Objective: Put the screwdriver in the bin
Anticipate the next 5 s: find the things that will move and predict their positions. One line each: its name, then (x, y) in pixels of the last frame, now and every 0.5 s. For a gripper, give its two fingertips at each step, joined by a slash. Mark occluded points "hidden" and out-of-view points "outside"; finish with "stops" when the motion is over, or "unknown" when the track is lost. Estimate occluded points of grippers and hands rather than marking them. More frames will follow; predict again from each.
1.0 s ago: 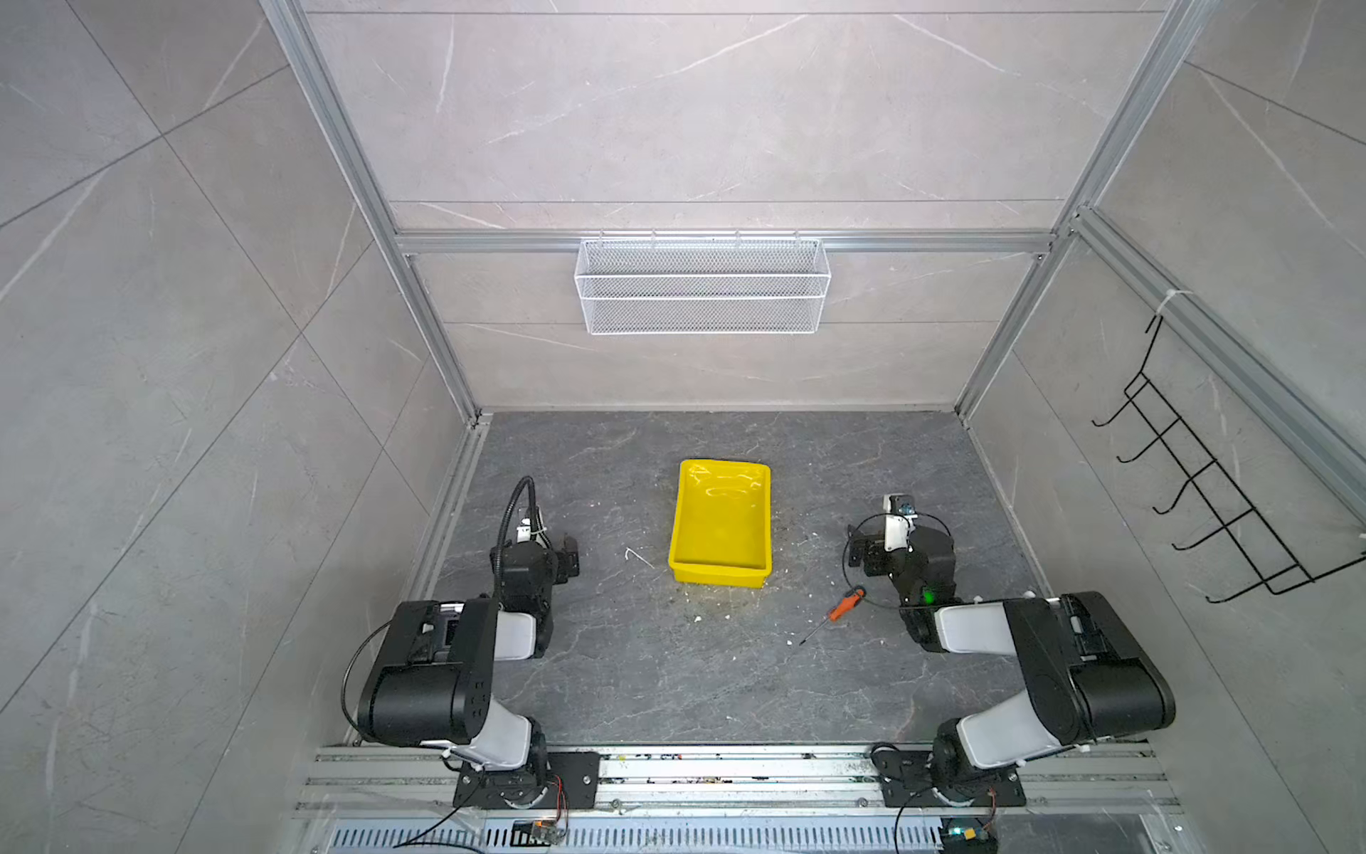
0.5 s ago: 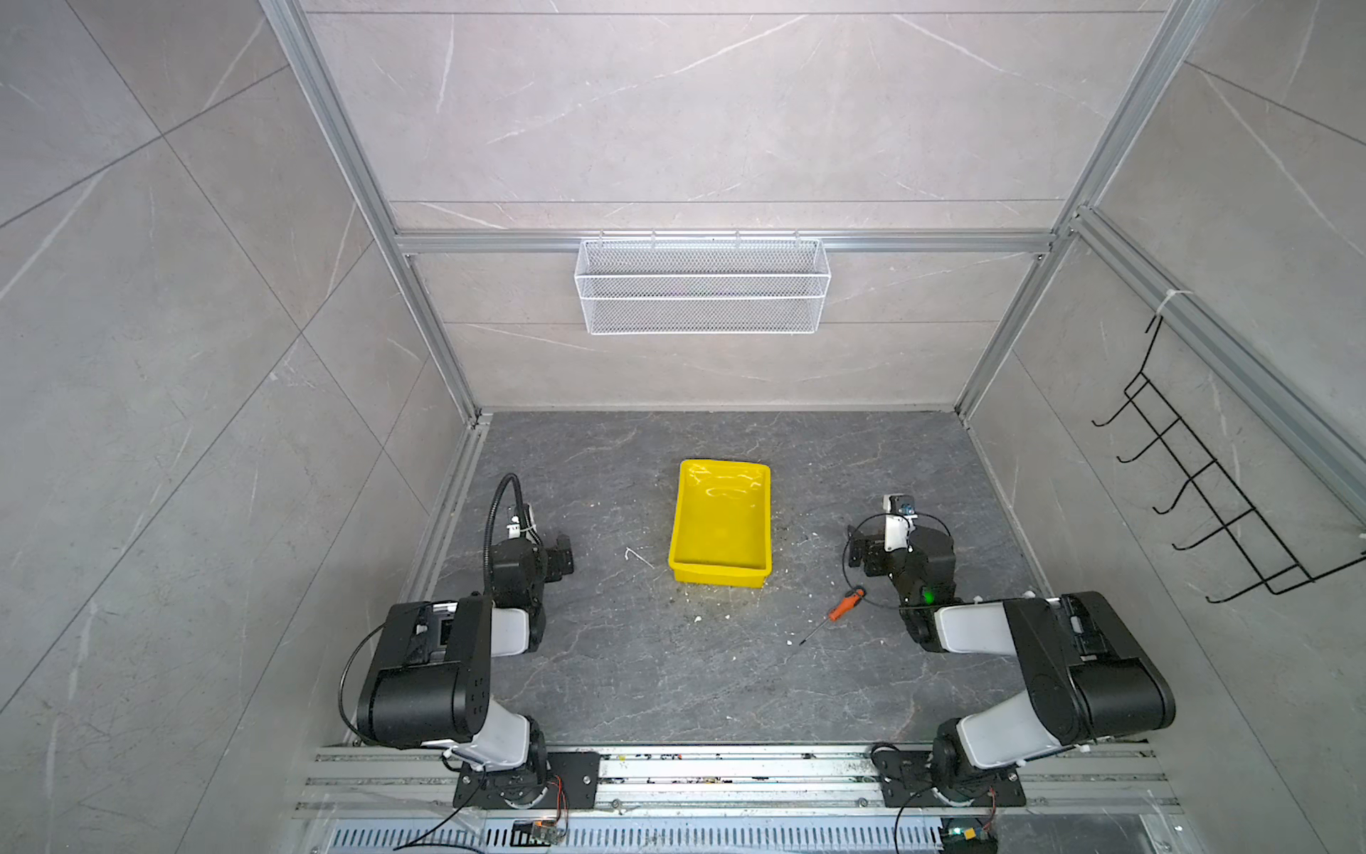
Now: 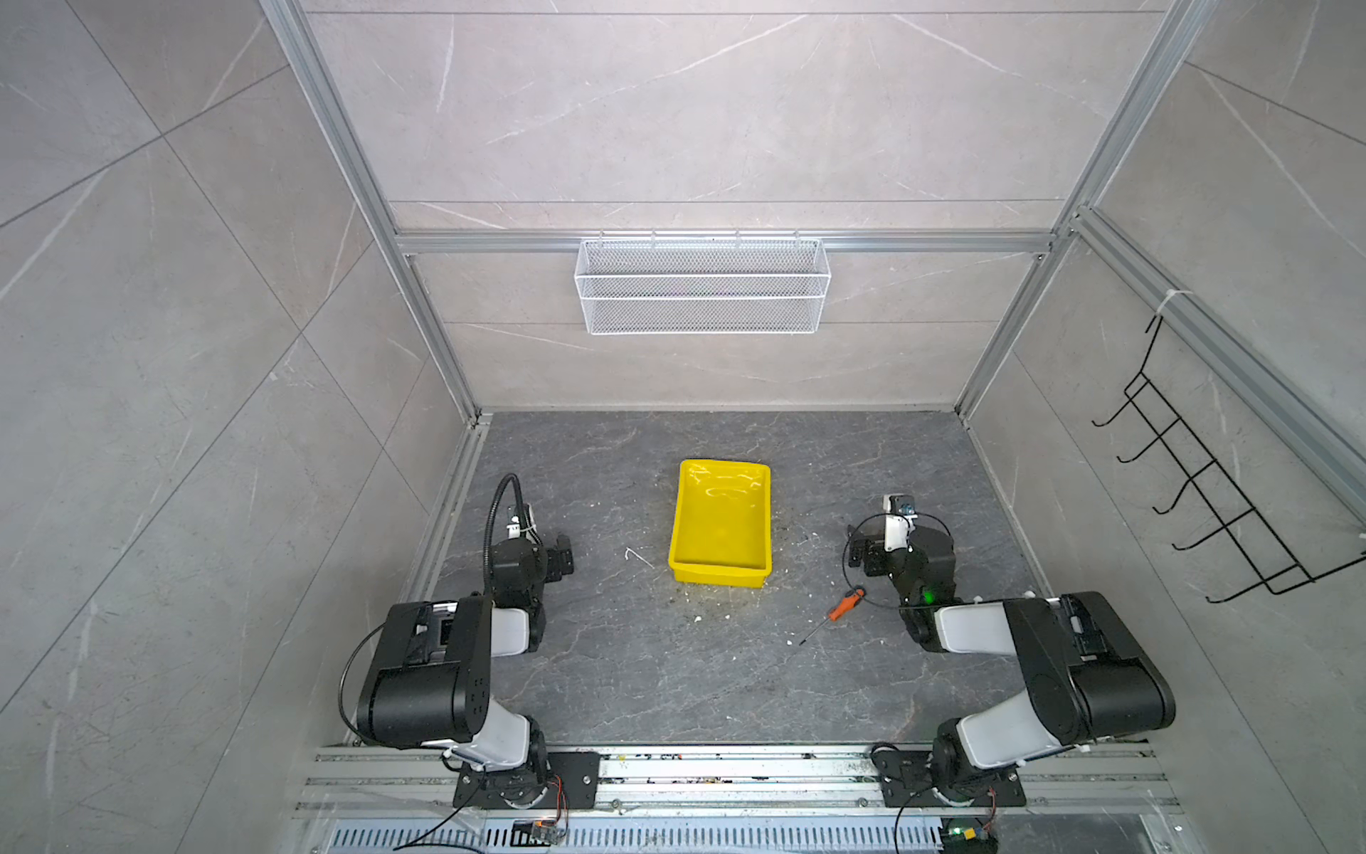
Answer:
left gripper: (504, 540)/(563, 538) (504, 540)/(563, 538) (506, 540)/(568, 538) (510, 542)/(572, 542) (514, 539)/(576, 540) (514, 564)/(556, 568) (528, 580)/(557, 596) (535, 589)/(565, 608) stops
right gripper: (856, 536)/(918, 534) (856, 536)/(918, 534) (856, 536)/(918, 534) (856, 536)/(918, 534) (855, 536)/(918, 534) (852, 534)/(916, 532) (864, 508)/(922, 504) (886, 546)/(914, 522) (858, 591)/(882, 567) (856, 616)/(847, 592) (856, 612)/(844, 598)

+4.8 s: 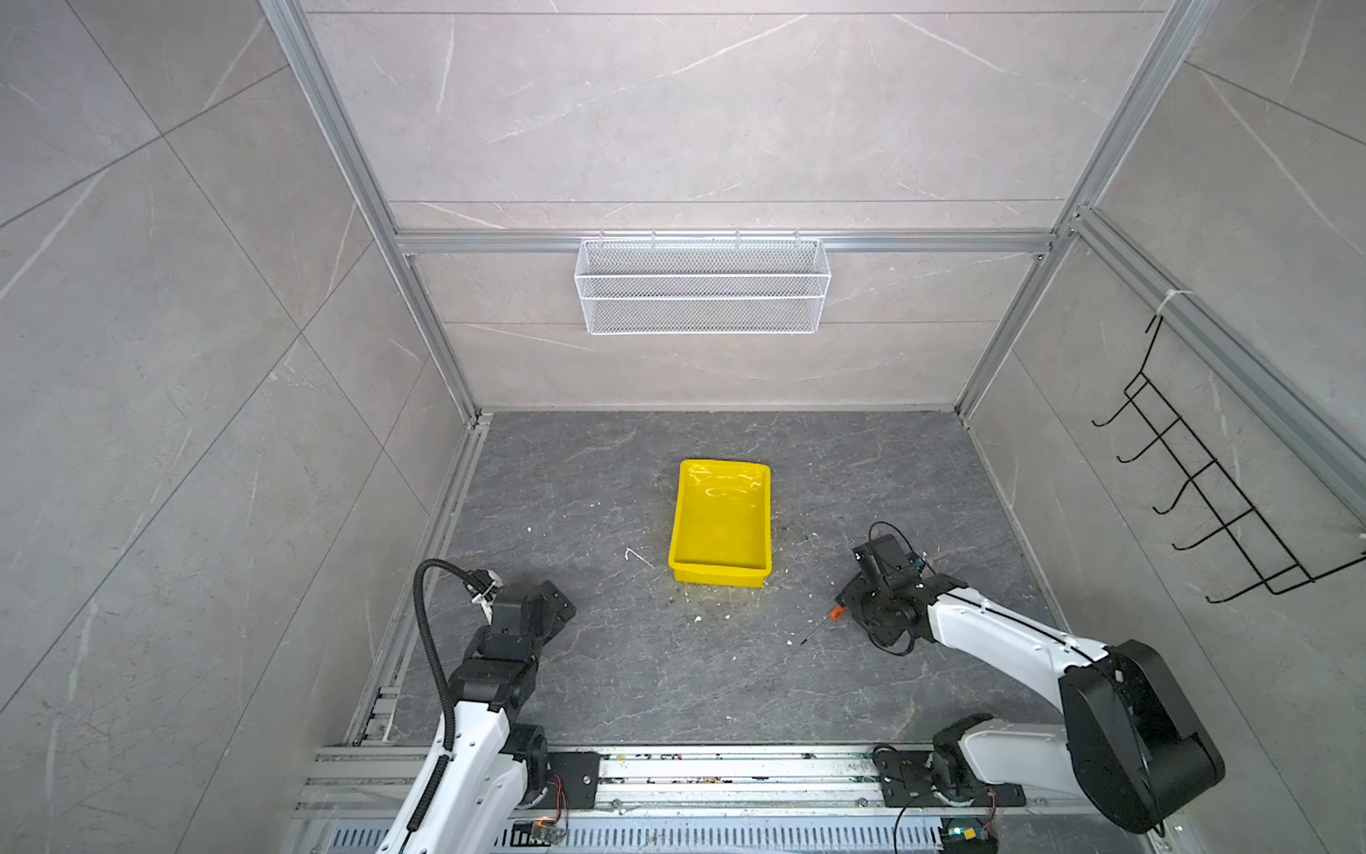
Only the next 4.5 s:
orange-handled screwdriver: (839, 611) (843, 618) (813, 561) (752, 515) (720, 530) stops
left gripper: (538, 587)/(568, 606) (538, 586)/(568, 606) (538, 585)/(568, 605) (538, 584)/(569, 604) (538, 583)/(570, 604) (538, 583)/(570, 604) (528, 575)/(568, 586) (514, 557)/(565, 560) (506, 550)/(571, 546) (502, 547)/(566, 540)
right gripper: (856, 613)/(843, 596) (857, 611)/(846, 601) (825, 551)/(814, 545) (762, 504)/(750, 500) (743, 510)/(712, 506) (823, 476)/(793, 462) (860, 527)/(905, 521) (864, 540)/(938, 538) stops

